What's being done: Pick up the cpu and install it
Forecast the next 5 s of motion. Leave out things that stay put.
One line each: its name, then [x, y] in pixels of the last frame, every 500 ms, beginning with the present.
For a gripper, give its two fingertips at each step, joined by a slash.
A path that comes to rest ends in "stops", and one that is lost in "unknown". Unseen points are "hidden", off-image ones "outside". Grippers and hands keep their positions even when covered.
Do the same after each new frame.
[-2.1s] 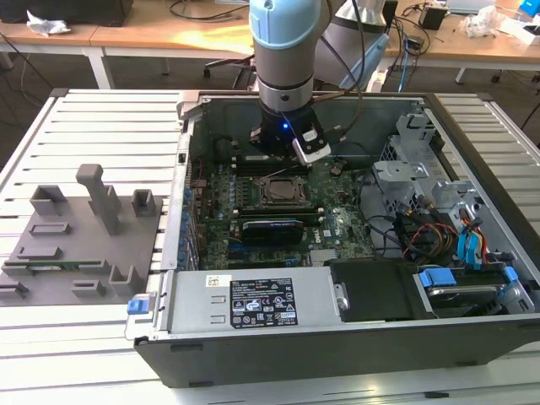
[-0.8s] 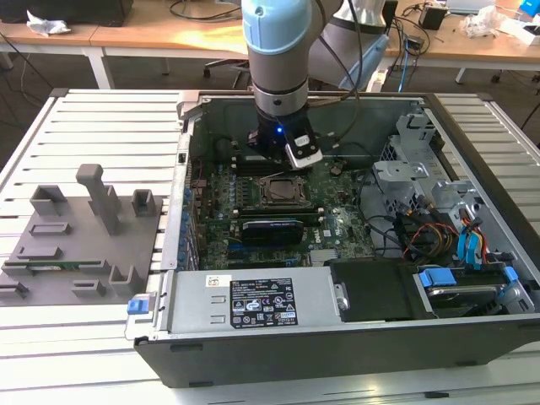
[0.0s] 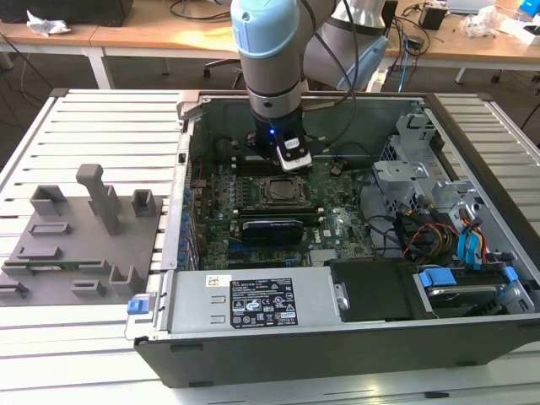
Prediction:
gripper: [285, 171]/[285, 171] [286, 172]/[286, 172] [287, 174]/[286, 174] [287, 176]/[286, 176] [287, 176]/[287, 176] [287, 176]/[287, 175] [288, 173]/[288, 173] [289, 179]/[289, 179] [290, 182]/[289, 182] [286, 183]/[285, 183] [282, 183]/[282, 183]

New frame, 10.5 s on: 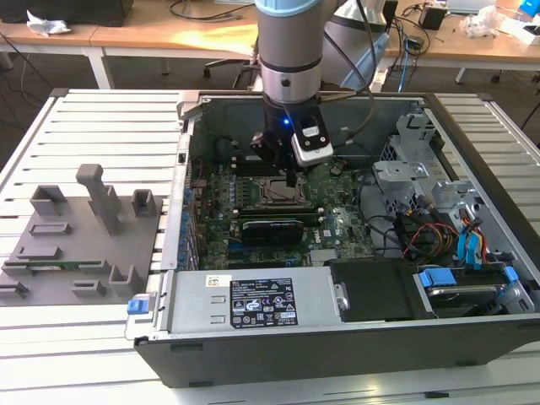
gripper: [291, 185]/[291, 184] [293, 191]/[293, 191] [293, 192]/[293, 192] [292, 194]/[292, 194] [289, 196]/[289, 196] [285, 197]/[284, 197] [282, 198]/[281, 198] [279, 200]/[278, 200] [276, 202]/[275, 202] stops

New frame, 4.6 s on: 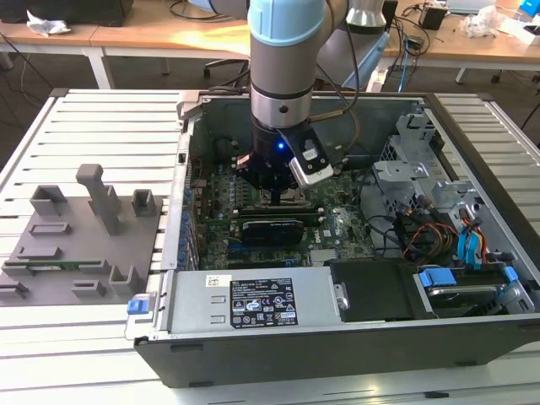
gripper: [275, 202]/[275, 202] [274, 203]/[273, 203] [271, 205]/[271, 205] [266, 205]/[266, 205] [264, 208]/[264, 208] [263, 206]/[263, 206] [261, 205]/[260, 205] stops

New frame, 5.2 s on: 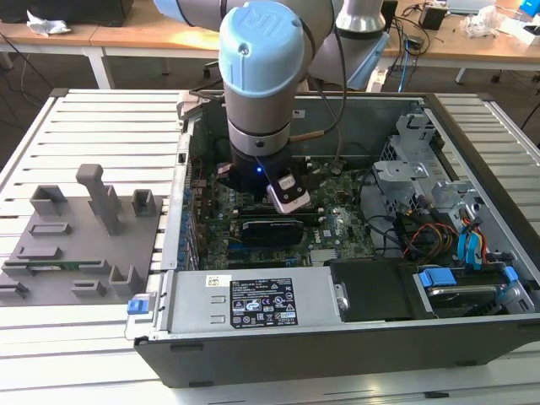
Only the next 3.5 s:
gripper: [258, 200]/[258, 200] [259, 198]/[259, 198] [266, 198]/[266, 198] [274, 197]/[273, 197] [274, 190]/[273, 190] [282, 183]/[282, 183] [288, 184]/[288, 184] [288, 185]/[288, 185]

